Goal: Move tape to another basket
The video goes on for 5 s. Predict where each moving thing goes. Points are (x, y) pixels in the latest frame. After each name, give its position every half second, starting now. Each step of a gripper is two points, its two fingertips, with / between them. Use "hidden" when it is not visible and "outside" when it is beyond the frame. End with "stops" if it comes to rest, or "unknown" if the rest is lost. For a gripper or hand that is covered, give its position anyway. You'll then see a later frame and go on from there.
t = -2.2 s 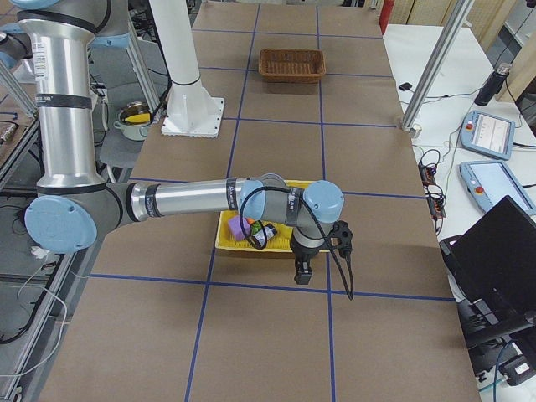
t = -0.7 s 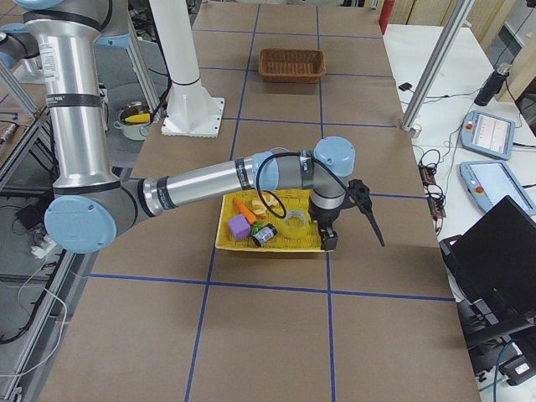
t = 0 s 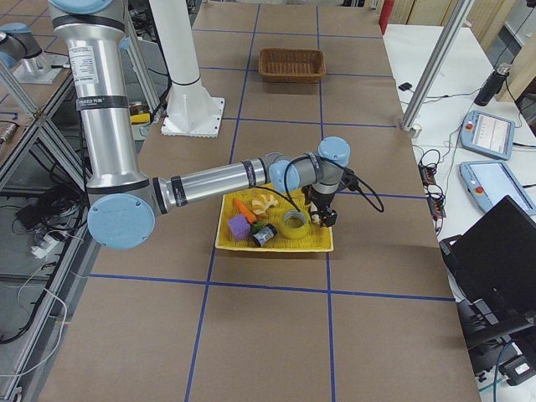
yellow tape roll: (293, 224) (293, 224) (293, 224) (294, 223) (298, 220) (306, 198) (317, 159) (327, 120) (316, 90) (297, 65) (283, 59)
robot's left gripper: outside/(303, 2) outside/(303, 2) outside/(303, 2) outside/(303, 2) outside/(303, 2) outside/(304, 2) outside/(308, 2) outside/(313, 2) outside/(317, 1) (318, 1)/outside (315, 1)/outside
robot's right gripper: (308, 203)/(322, 224) (302, 217)/(317, 237) (297, 218)/(310, 237) (299, 222)/(306, 233) (307, 222)/(310, 226) (319, 204)/(322, 209) (332, 156)/(334, 161) (328, 117)/(329, 122) (315, 96)/(315, 101) (296, 78)/(296, 83) (281, 72)/(281, 77)

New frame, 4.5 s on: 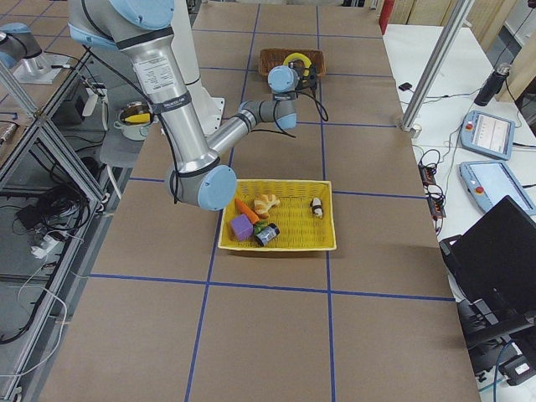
yellow tape roll: (297, 65) (283, 59) (272, 53) (266, 47) stops
robot's left gripper: (318, 1)/outside (315, 1)/outside (307, 8)/outside (303, 9)/outside (294, 21)/(296, 0) (278, 36)/(281, 15) (269, 42)/(272, 21) (266, 42)/(269, 27) stops
robot's right gripper: (297, 78)/(297, 83) (281, 72)/(282, 77) (271, 64)/(272, 69) (267, 59)/(267, 63) stops

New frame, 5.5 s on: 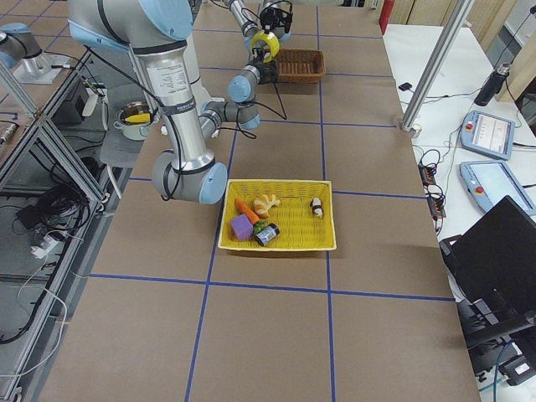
yellow tape roll: (265, 46) (271, 45) (277, 45) (286, 43) (310, 35) (312, 37) (308, 42) (304, 47) (299, 54) (294, 61) (290, 66)
robot's left gripper: (265, 43)/(266, 32) (265, 41)/(266, 36) (268, 40)/(269, 35) (292, 40)/(293, 36) (312, 36)/(313, 34) (317, 36)/(317, 35) (311, 46)/(310, 46) (298, 51)/(298, 52) (292, 56)/(291, 58) (292, 60)/(291, 63) (294, 57)/(292, 65)
robot's right gripper: (265, 52)/(267, 63) (265, 51)/(267, 66) (274, 62)/(277, 84) (305, 88)/(311, 110) (341, 121)/(350, 141) (356, 158)/(371, 173) (351, 178)/(369, 194) (343, 184)/(359, 203) (335, 192)/(349, 214) (322, 208)/(335, 232) (316, 220)/(328, 245)

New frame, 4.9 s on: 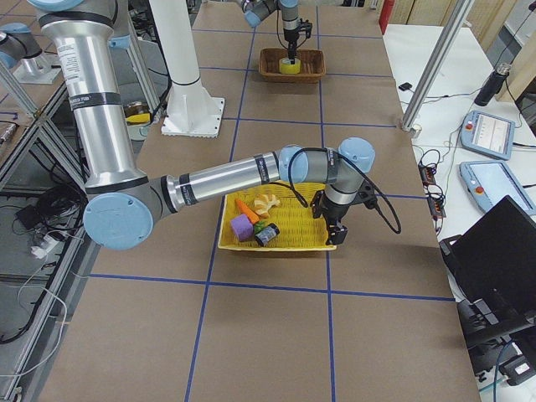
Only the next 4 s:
robot's left gripper: (294, 58)/(292, 65) (297, 50)/(295, 60) (310, 23)/(306, 32) (311, 0)/(309, 8) outside/(304, 0) outside stops
robot's right gripper: (316, 218)/(328, 242) (316, 223)/(327, 248) (313, 231)/(324, 257) (308, 240)/(316, 267) (304, 245)/(311, 273) (300, 249)/(306, 277) stops

